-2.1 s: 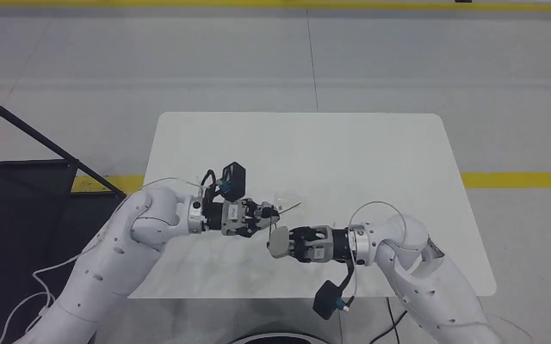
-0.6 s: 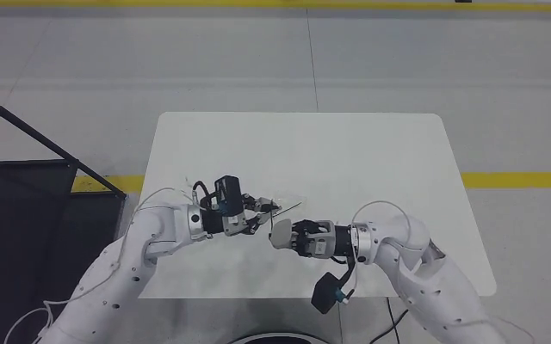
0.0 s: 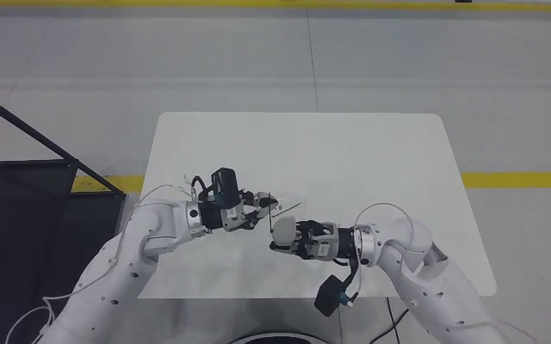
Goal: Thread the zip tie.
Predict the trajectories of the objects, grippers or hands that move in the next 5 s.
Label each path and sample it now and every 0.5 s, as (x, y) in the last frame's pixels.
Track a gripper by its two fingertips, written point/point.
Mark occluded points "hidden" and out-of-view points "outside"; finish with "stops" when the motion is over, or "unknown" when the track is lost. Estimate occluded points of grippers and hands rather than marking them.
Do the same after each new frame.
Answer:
black zip tie: (270, 212) (269, 209) (272, 213) (272, 214) (273, 214) (274, 213) (274, 211) (270, 206) (263, 198) stops
robot's right gripper: (271, 249)/(273, 230) (278, 244)/(289, 216) (272, 231)/(276, 215) (268, 224)/(270, 215) (268, 218)/(268, 217) (268, 215)/(268, 215) (271, 209)/(271, 209) (270, 224)/(274, 203) (278, 245)/(307, 203) (288, 258)/(326, 207) (280, 229)/(306, 184)

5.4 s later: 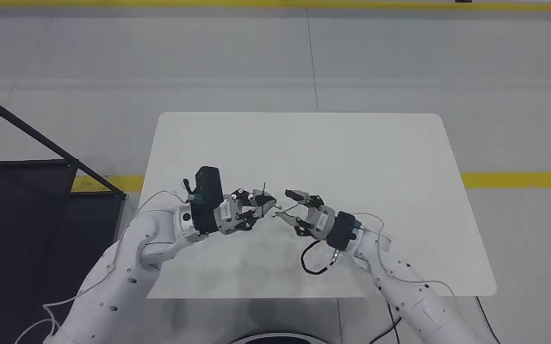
black zip tie: (263, 199) (263, 199) (262, 195) (270, 194) (265, 198) (262, 203) (255, 212) (250, 211) (246, 210) (249, 208) (252, 202)
black zip tie: (273, 203) (274, 202) (273, 199) (278, 200) (271, 206) (270, 212) (265, 220) (261, 221) (258, 222) (260, 220) (261, 217)
robot's left gripper: (277, 199)/(277, 199) (277, 198)/(278, 198) (276, 192)/(279, 201) (259, 176)/(269, 217) (249, 167)/(250, 212) (246, 164)/(248, 206) (244, 172)/(225, 182) (254, 193)/(219, 184) (264, 195)/(247, 188) (261, 192)/(248, 187) (255, 189)/(255, 188)
robot's right gripper: (276, 216)/(289, 188) (274, 209)/(278, 200) (277, 203)/(277, 202) (286, 201)/(286, 201) (267, 216)/(267, 215) (269, 214)/(269, 213) (260, 229)/(260, 228) (258, 228)/(258, 227) (258, 227)/(258, 227) (259, 225)/(259, 224) (260, 222)/(260, 222)

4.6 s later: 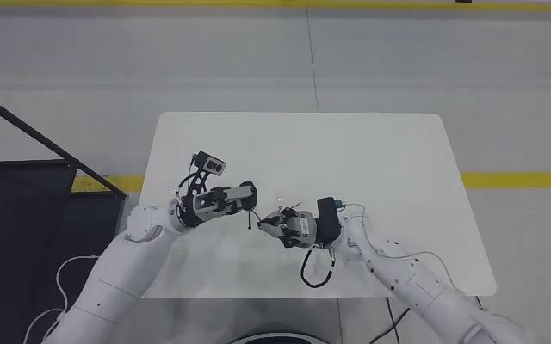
black zip tie: (250, 208) (252, 200) (244, 193) (245, 190) (247, 191) (251, 190) (264, 186) (277, 197) (284, 204) (282, 204) (296, 206)
black zip tie: (260, 219) (261, 217) (260, 210) (272, 207) (277, 209) (276, 210) (271, 213) (282, 222) (289, 228) (288, 227) (298, 224)
robot's left gripper: (259, 191)/(250, 188) (254, 187)/(254, 187) (248, 181)/(248, 181) (248, 181)/(247, 181) (249, 183)/(249, 183) (249, 183)/(249, 183) (257, 186)/(233, 180) (241, 175)/(203, 172) stops
robot's right gripper: (259, 224)/(259, 224) (260, 222)/(260, 221) (265, 223)/(265, 223) (277, 219)/(277, 218) (284, 218)/(284, 217) (285, 219)/(285, 218) (272, 227)/(272, 227) (287, 237)/(287, 236) (296, 237)/(296, 236) (295, 234)/(295, 233) (314, 234)/(315, 233)

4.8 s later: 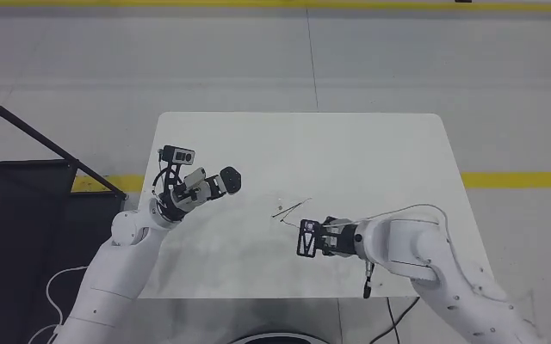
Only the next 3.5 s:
robot's right gripper: (308, 235)/(308, 235) (311, 229)/(311, 229) (305, 223)/(306, 223) (296, 220)/(296, 218) (296, 222)/(298, 213) (293, 235)/(305, 193) (283, 223)/(316, 172) (295, 218)/(337, 167)

